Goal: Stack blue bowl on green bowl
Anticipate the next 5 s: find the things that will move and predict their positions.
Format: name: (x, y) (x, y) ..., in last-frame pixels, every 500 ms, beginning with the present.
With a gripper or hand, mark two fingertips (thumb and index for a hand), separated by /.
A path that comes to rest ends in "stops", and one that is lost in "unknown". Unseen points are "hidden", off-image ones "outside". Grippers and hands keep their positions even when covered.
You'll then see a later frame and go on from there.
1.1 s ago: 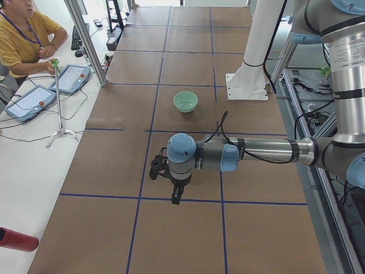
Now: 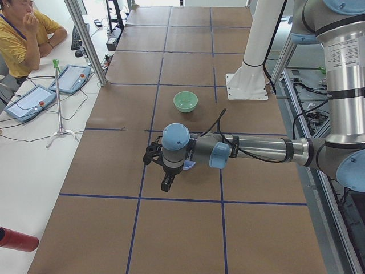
blue bowl: (183, 160) (183, 160) (183, 160) (183, 160) (182, 141) (180, 119) (179, 97) (180, 97) (182, 96) (183, 97) (184, 98)
robot gripper: (163, 190)/(167, 191) (171, 186)/(175, 187) (177, 181)/(181, 182) (182, 175)/(186, 176) (182, 153)/(186, 154) (182, 129)/(186, 129) (182, 105)/(186, 104) (184, 104)/(188, 103) (186, 103)/(190, 101) (183, 106)/(187, 105) (180, 109)/(184, 108)
human hand on the left: (29, 15)/(32, 12) (17, 19)/(22, 10) (14, 20)/(19, 11) (16, 19)/(20, 13) (17, 17)/(20, 12) (17, 15)/(21, 9) (17, 13)/(21, 7) (16, 16)/(19, 10) (15, 19)/(17, 13) (16, 17)/(18, 11) (18, 16)/(20, 10)
human hand on the right: (42, 48)/(39, 55) (34, 26)/(31, 30) (33, 16)/(29, 17) (37, 16)/(33, 14) (35, 14)/(31, 11) (32, 13)/(28, 9) (29, 11)/(25, 6) (32, 13)/(28, 10) (35, 16)/(31, 14) (33, 16)/(29, 12) (31, 15)/(27, 11)

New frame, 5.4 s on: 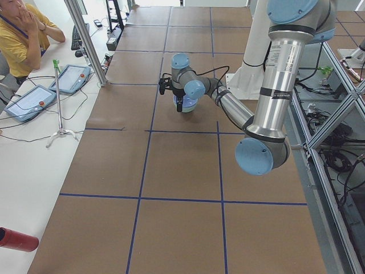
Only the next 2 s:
robot gripper: (178, 111)/(181, 111) (167, 151)/(171, 151) (156, 190)/(161, 191) (161, 198)/(166, 200) (164, 204)/(169, 205)
human hand on the left: (19, 15)/(21, 8) (19, 13)/(21, 7) (18, 12)/(21, 6) (37, 32)/(41, 31) (50, 47)/(56, 49)
human hand on the right: (30, 15)/(25, 9) (29, 13)/(24, 8) (29, 11)/(24, 6) (30, 8)/(26, 3) (31, 6)/(28, 1)

